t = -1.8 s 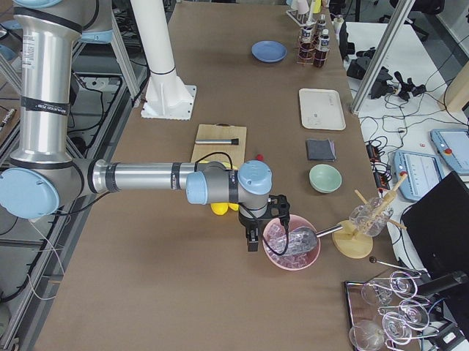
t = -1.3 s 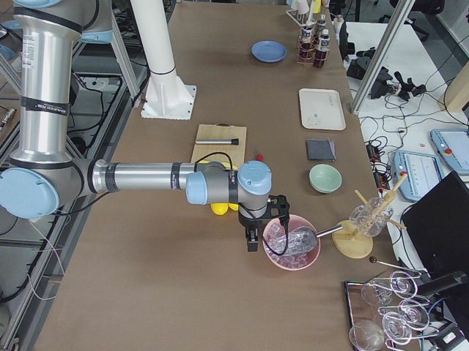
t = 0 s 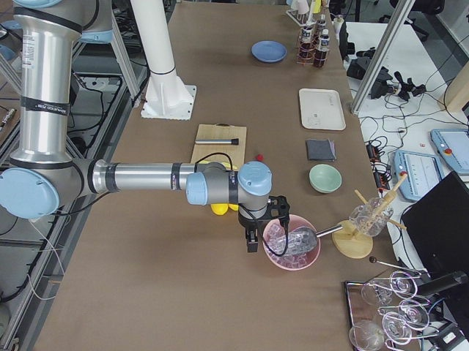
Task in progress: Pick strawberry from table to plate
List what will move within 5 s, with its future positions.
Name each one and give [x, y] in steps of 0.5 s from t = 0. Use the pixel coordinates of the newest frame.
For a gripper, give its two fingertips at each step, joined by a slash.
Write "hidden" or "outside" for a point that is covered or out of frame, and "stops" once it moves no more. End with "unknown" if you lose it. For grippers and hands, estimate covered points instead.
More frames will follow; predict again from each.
blue plate: [269, 51] [269, 51] [269, 51] [269, 51] [269, 51] [269, 51] [269, 51] [269, 51] [269, 51] [273, 52] [278, 54]
robot's left gripper: outside outside outside outside outside [271, 16]/[271, 20] [272, 33]/[272, 38] [272, 41]/[272, 44] [270, 44]/[270, 47] [270, 47]/[270, 47] [276, 47]/[276, 47]
robot's right gripper: [249, 223]/[251, 248] [249, 223]/[251, 248] [253, 216]/[256, 241] [265, 200]/[271, 224] [276, 175]/[282, 198] [281, 158]/[285, 177] [280, 154]/[283, 172] stops

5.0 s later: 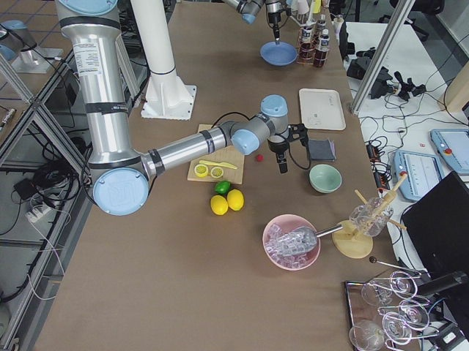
blue plate: [278, 53] [275, 67] [272, 81] [269, 94] [268, 97] stops
robot's left gripper: [275, 47]/[275, 47] [277, 62]/[277, 62] [270, 77]/[270, 78] [264, 86]/[264, 86] [264, 87]/[264, 88] [268, 67]/[270, 71] [273, 33]/[272, 38] [272, 7]/[270, 13] outside/[269, 5] stops
robot's right gripper: [279, 154]/[283, 172] [279, 155]/[282, 172] [278, 155]/[282, 173] [278, 155]/[281, 172] [278, 154]/[281, 171] [277, 152]/[279, 170] [272, 147]/[274, 164] [264, 144]/[264, 160] [258, 146]/[259, 160] [260, 149]/[261, 161] [260, 151]/[262, 163]

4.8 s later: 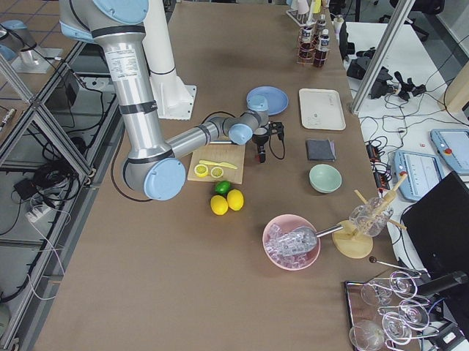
red strawberry: [259, 158] [260, 153] [261, 148] [262, 145] hidden hidden hidden hidden [264, 104] stops
robot's right gripper: [261, 150]/[262, 162] [260, 152]/[262, 163] [261, 154]/[262, 159] [267, 129]/[267, 134] [273, 101]/[273, 105] [277, 95]/[276, 100] [270, 100]/[270, 104] [266, 100]/[265, 104] [267, 99]/[265, 107] [276, 94]/[274, 105] [292, 106]/[293, 120]

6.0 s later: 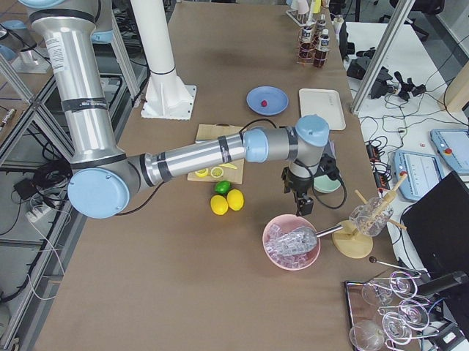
robot's left gripper: outside outside/[264, 1] outside/[263, 2] outside/[260, 3] stops
robot's right gripper: [288, 191]/[299, 212] [273, 235]/[283, 262] [275, 235]/[280, 262] [273, 233]/[274, 261] [271, 235]/[272, 263] stops

